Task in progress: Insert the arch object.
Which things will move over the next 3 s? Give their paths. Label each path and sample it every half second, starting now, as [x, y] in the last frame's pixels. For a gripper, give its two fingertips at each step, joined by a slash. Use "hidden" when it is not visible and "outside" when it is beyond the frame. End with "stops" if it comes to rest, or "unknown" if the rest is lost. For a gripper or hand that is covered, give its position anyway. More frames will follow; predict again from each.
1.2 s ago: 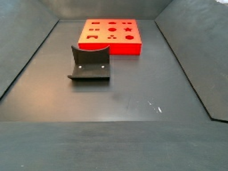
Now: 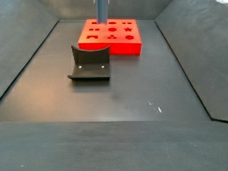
blue arch peg: [102, 9] [94, 18] [90, 21] [90, 22] [91, 23] [91, 25] [92, 27]
robot gripper: [95, 4]/[109, 4] [86, 13]/[100, 14] [82, 17]/[96, 17] [83, 18]/[96, 18] [83, 19]/[97, 19] [84, 21]/[97, 21] [85, 23]/[98, 23]

